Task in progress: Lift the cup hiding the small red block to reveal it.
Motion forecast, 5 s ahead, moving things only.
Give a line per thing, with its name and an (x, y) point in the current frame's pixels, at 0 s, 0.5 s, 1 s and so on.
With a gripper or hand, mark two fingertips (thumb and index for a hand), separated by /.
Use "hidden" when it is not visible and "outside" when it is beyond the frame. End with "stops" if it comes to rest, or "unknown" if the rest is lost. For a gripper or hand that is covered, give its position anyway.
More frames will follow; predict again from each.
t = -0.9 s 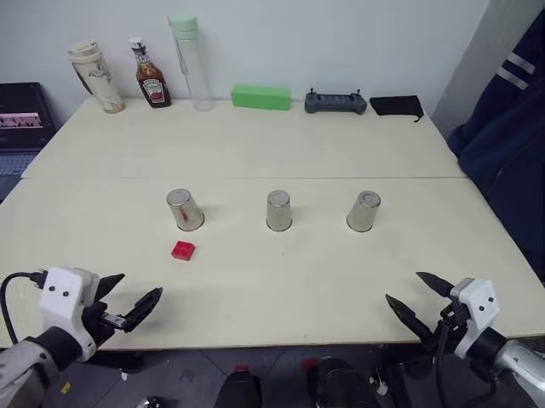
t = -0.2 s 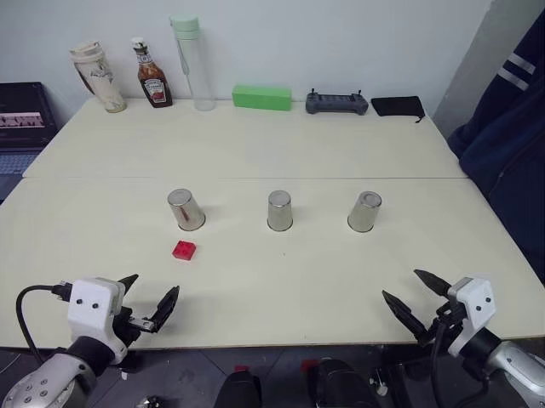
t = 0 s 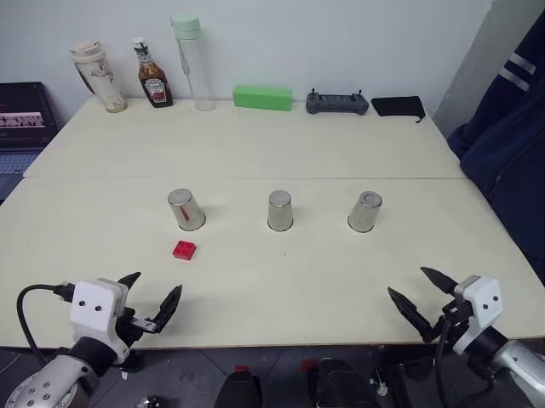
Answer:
steel cup: (186, 210) (186, 210) (186, 210) (182, 215) (181, 235) (186, 210) (229, 211) (272, 212) (275, 212) (279, 208) (282, 207)
steel cup: (279, 211) (279, 211) (279, 211) (279, 211) (279, 211) (279, 211) (234, 210) (188, 209) stops
left gripper: (141, 272)/(182, 285) (146, 274)/(185, 288) (147, 277)/(185, 292) (142, 281)/(182, 296) (134, 288)/(175, 299) (134, 282)/(176, 294) (135, 279)/(177, 292) (135, 276)/(177, 290) (201, 242)/(232, 264) (261, 217)/(285, 236) (272, 206)/(295, 222)
right gripper: (420, 268)/(387, 287) (429, 274)/(395, 292) (433, 277)/(399, 295) (432, 271)/(398, 290) (430, 267)/(396, 286) (427, 263)/(394, 281) (427, 261)/(393, 280) (426, 260)/(393, 279) (394, 251)/(367, 279) (399, 259)/(370, 286) (409, 264)/(378, 288)
hand on the left: outside outside (287, 136)/(276, 124) (213, 201)/(183, 187) (193, 237)/(156, 227) (199, 215)/(167, 207) (244, 207)/(212, 197) (290, 199)/(258, 188) outside outside (489, 192)/(485, 192)
hand on the right: outside outside outside outside (539, 104)/(517, 122) (281, 223)/(259, 216) (248, 188)/(221, 184) (215, 153)/(182, 151) outside outside outside

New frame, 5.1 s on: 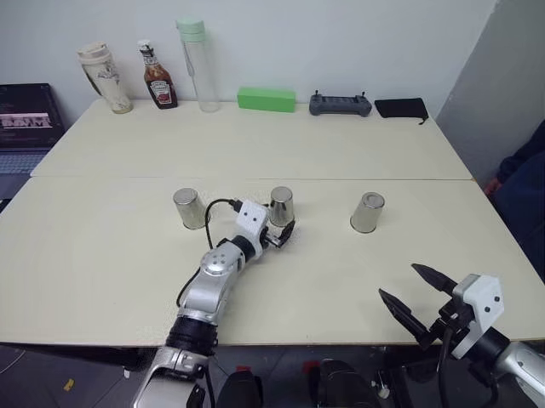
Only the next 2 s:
steel cup: (282, 207) (287, 207) (270, 184) (256, 205) (248, 218)
left gripper: (272, 204)/(295, 220) (280, 196)/(305, 206) (262, 177)/(290, 182) (248, 200)/(277, 208) (228, 223)/(257, 236)

